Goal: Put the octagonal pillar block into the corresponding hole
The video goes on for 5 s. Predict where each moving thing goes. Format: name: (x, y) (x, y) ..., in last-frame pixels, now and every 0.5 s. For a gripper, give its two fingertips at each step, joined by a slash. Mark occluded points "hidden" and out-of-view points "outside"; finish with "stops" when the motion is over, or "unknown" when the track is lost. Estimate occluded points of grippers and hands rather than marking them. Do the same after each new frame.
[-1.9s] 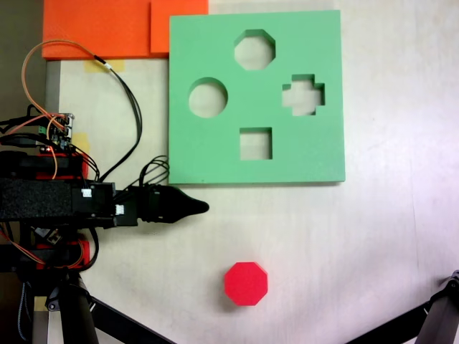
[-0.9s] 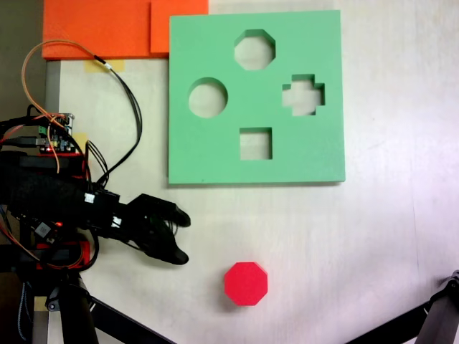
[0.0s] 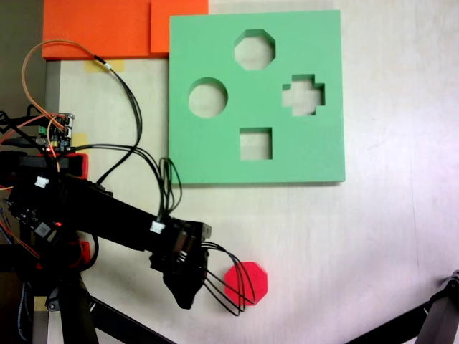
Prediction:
red octagonal pillar block: (246, 284) (246, 284) (246, 284) (246, 284) (246, 284) (247, 283) (247, 283) (248, 284) (247, 282) (244, 264) (237, 196)
gripper: (228, 294)/(186, 236) (262, 308)/(217, 246) (276, 307)/(231, 248) (271, 302)/(226, 246) (265, 300)/(224, 249) (272, 298)/(227, 248) (275, 295)/(228, 245) (276, 298)/(232, 250) (264, 292)/(230, 252) (262, 281)/(231, 241) (265, 208)/(222, 176)

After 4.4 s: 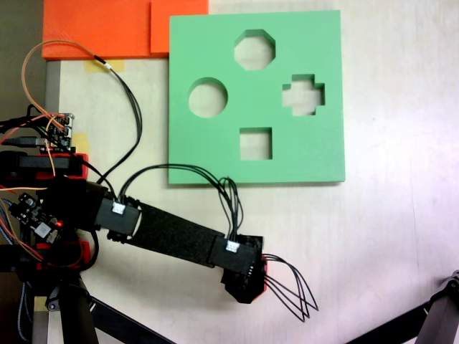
red octagonal pillar block: (246, 278) (238, 210) (231, 141) (228, 85) (243, 69) (251, 53) (252, 51) (254, 46) (255, 45) (254, 42) (242, 39)
gripper: (263, 286)/(232, 246) (268, 234)/(228, 198) (236, 116)/(186, 100) (257, 91)/(210, 75) (275, 76)/(230, 57) (280, 58)/(235, 43) (284, 48)/(239, 35) (283, 48)/(238, 35) (286, 42)/(240, 32) (285, 39)/(239, 31) (267, 35)/(219, 29)

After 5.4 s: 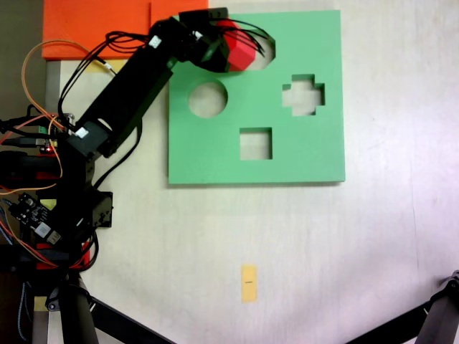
red octagonal pillar block: (234, 47) (238, 44) (242, 41) (246, 42) (247, 40) (252, 44) stops
gripper: (265, 41)/(218, 34) (273, 43)/(227, 36) (285, 40)/(239, 32) (293, 43)/(246, 34) (293, 40)/(246, 31) (299, 47)/(252, 38) (298, 37)/(251, 32) (296, 36)/(249, 31) (296, 40)/(250, 35) (311, 38)/(234, 30) (266, 114)/(186, 103)

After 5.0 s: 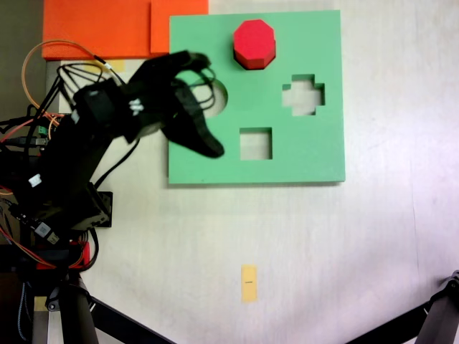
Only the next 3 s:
gripper: (266, 114)/(186, 103) (221, 184)/(172, 182) (210, 189)/(179, 192) (207, 188)/(179, 192) (207, 188)/(179, 192) (209, 210)/(179, 207) (208, 196)/(179, 199)

